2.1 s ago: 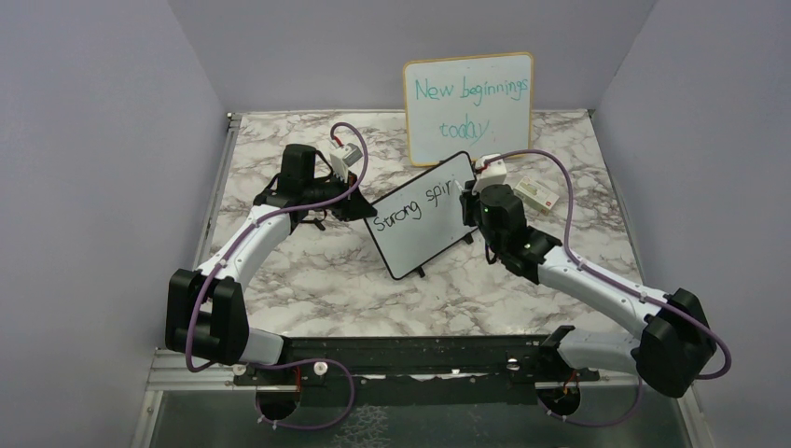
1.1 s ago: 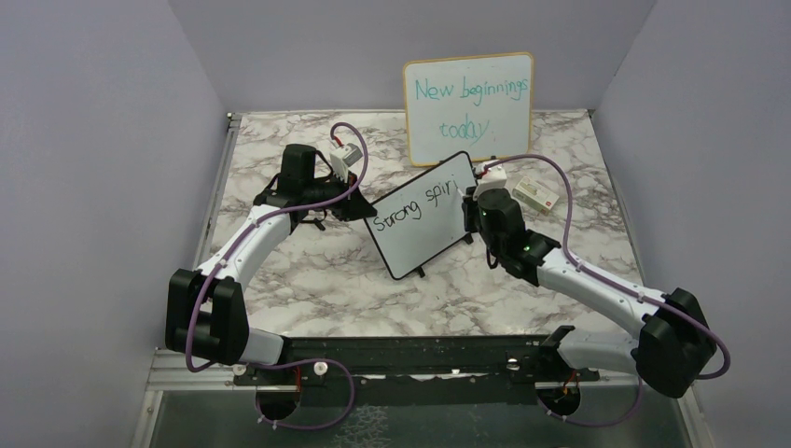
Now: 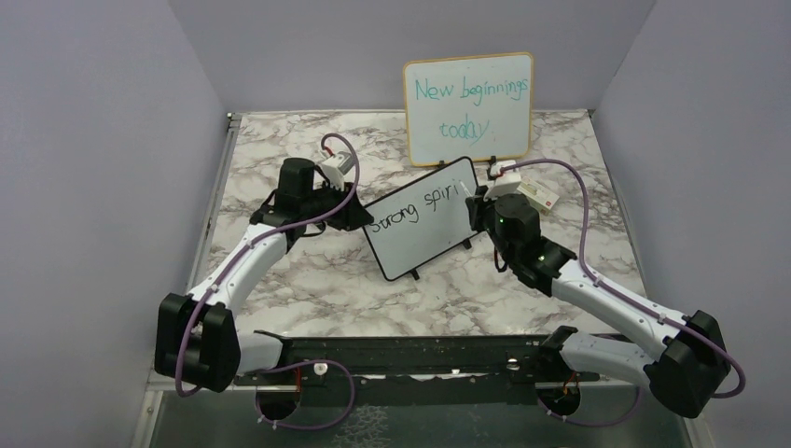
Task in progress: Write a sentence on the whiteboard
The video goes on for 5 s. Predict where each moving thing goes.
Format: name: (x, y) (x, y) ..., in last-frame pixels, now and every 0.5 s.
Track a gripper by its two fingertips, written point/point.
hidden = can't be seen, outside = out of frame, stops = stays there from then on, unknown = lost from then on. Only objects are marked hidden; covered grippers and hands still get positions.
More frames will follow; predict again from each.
small black-framed whiteboard: (424, 218) (424, 217) (417, 212) (408, 213) (407, 213) (407, 213) (404, 214) (397, 217) stops
white marker pen: (472, 199) (473, 203) (476, 204) (463, 204) (460, 199) (457, 196) (457, 197) (457, 201) (451, 209) stops
robot's left gripper: (366, 215)/(372, 217) (366, 202)/(373, 204) (367, 207)/(367, 207) (358, 217)/(358, 217) (350, 192)/(360, 196) (382, 176)/(392, 179) (402, 182)/(404, 183) (398, 190)/(398, 190) (393, 195)/(393, 195) stops
robot's right gripper: (470, 198)/(474, 197) (470, 201)/(474, 201) (473, 202)/(477, 201) (460, 202)/(464, 201) (454, 196)/(458, 195) (454, 196)/(458, 195) (455, 196)/(459, 195) (455, 198)/(459, 197) (447, 212)/(450, 210) (444, 207)/(448, 205) (443, 204)/(447, 202)

